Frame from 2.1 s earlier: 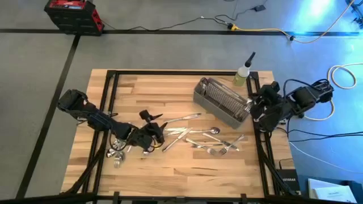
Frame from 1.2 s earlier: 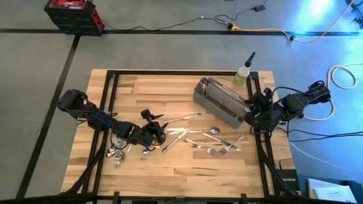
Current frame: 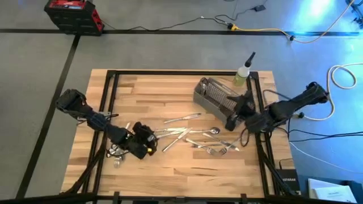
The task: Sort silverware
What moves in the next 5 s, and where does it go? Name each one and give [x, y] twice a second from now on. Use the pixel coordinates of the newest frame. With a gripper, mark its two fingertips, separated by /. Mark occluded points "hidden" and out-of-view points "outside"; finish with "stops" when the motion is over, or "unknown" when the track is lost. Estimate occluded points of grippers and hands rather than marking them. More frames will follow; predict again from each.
silver spoon: [151, 142] [151, 142] [151, 142] [155, 140] [162, 137] [170, 133] [172, 131] [171, 131] [171, 131] [174, 131] [179, 128]
left gripper: [154, 133]/[159, 139] [150, 135]/[155, 142] [148, 137]/[154, 143] [154, 136]/[157, 140] [163, 133]/[163, 136] [169, 130]/[169, 133] [171, 129]/[171, 131] [171, 130]/[171, 131] [171, 130]/[171, 132] [170, 127]/[171, 133] [170, 126]/[172, 134]
right gripper: [227, 97]/[238, 94] [207, 118]/[214, 107] [205, 115]/[213, 110] [196, 123]/[202, 117] [182, 139]/[182, 128] [176, 137]/[175, 127] [174, 132]/[173, 124] [172, 132]/[171, 127] [170, 130]/[170, 129] [174, 131]/[173, 129] [180, 129]/[179, 127]

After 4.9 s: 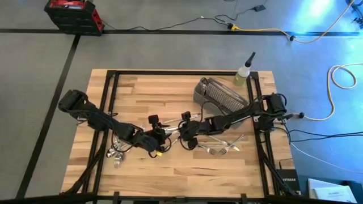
silver spoon: [176, 130] [188, 121] [195, 112] [196, 108] [196, 107] [196, 107] [196, 109] [193, 110] [192, 110] [192, 107] [199, 96]
left gripper: [170, 126]/[172, 134] [169, 125]/[172, 134] [168, 121]/[171, 129] [173, 110]/[177, 118] [182, 101]/[185, 109] [188, 99]/[190, 105] [190, 101]/[191, 103] [191, 102]/[192, 103] [191, 102]/[191, 103] [186, 100]/[186, 102] [174, 102]/[174, 104]
right gripper: [178, 131]/[177, 129] [189, 121]/[188, 120] [196, 113]/[196, 111] [197, 109]/[197, 108] [197, 108]/[197, 107] [196, 109]/[196, 108] [193, 110]/[193, 109] [188, 111]/[188, 109] [187, 111]/[187, 109] [187, 108]/[188, 107] [194, 95]/[195, 93]

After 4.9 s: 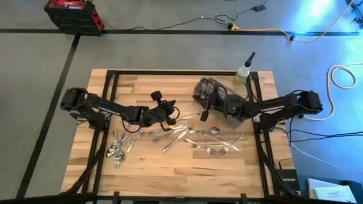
silver spoon: [197, 99] [204, 88] [207, 84] [207, 81] [207, 80] [205, 83] [204, 88] stops
left gripper: [175, 100]/[175, 103] [171, 108]/[171, 110] [170, 111]/[170, 113] [170, 111]/[170, 113] [170, 111]/[170, 113] [170, 111]/[170, 113] [171, 112]/[170, 114] [172, 119]/[171, 124] [169, 125]/[171, 133] [159, 124]/[161, 131] [158, 126]/[160, 133]
right gripper: [192, 97]/[193, 95] [200, 86]/[202, 84] [203, 81]/[205, 79] [203, 79]/[205, 78] [202, 79]/[204, 76] [200, 79]/[206, 74] [199, 76]/[204, 71] [196, 92]/[199, 85] [188, 122]/[188, 116] [178, 132]/[178, 126] [177, 132]/[178, 126]

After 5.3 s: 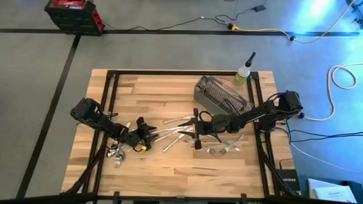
left gripper: [157, 127]/[159, 134] [158, 130]/[159, 134] [159, 129]/[159, 131] [159, 129]/[160, 132] [159, 129]/[161, 133] [159, 130]/[161, 134] [147, 133]/[148, 136] [140, 131]/[142, 134] stops
right gripper: [177, 132]/[178, 126] [177, 132]/[178, 126] [177, 132]/[178, 126] [174, 134]/[174, 128] [171, 136]/[171, 130] [167, 138]/[167, 133] [169, 138]/[169, 134] [170, 138]/[170, 134] [175, 139]/[174, 134] [182, 141]/[181, 135] [189, 142]/[189, 135]

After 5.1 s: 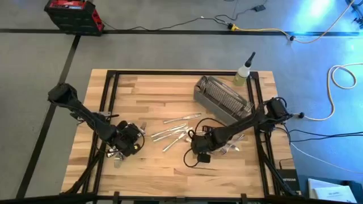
silver fork: [202, 146] [201, 145] [200, 144] [199, 141] [203, 130] [213, 124] [221, 124] [223, 124] [224, 124] [229, 121] [233, 121]
silver table knife: [221, 142] [221, 138] [222, 134] stops
right gripper: [191, 143]/[190, 135] [191, 142]/[191, 137] [192, 142]/[191, 139] [191, 139]/[191, 136] [199, 128]/[199, 126] [211, 122]/[212, 120] [218, 124]/[219, 122] [219, 126]/[220, 124] [220, 127]/[221, 125] [228, 126]/[229, 124] [233, 126]/[234, 124]

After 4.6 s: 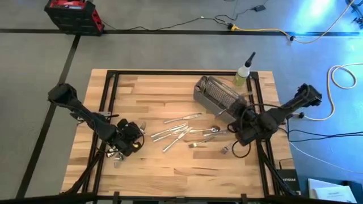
silver fork: [230, 121] [233, 121] [233, 121] [227, 118] [223, 117] [220, 119] [216, 118] [213, 118] [213, 119] [214, 114] [215, 108]
left gripper: [140, 129]/[142, 132] [140, 129]/[142, 132] [146, 127]/[148, 130] [163, 121]/[163, 124] [189, 111]/[189, 115] [210, 111]/[208, 116] [212, 114]/[211, 116] [212, 111]/[212, 113] [210, 113]/[210, 115] [209, 110]/[208, 112] [208, 105]/[207, 107]
right gripper: [230, 126]/[231, 124] [234, 126]/[235, 124] [233, 124]/[234, 123] [225, 119]/[226, 117] [220, 116]/[221, 114] [219, 120]/[219, 118] [215, 120]/[216, 118] [214, 122]/[215, 120] [213, 123]/[214, 121] [217, 119]/[218, 115] [221, 114]/[223, 107]

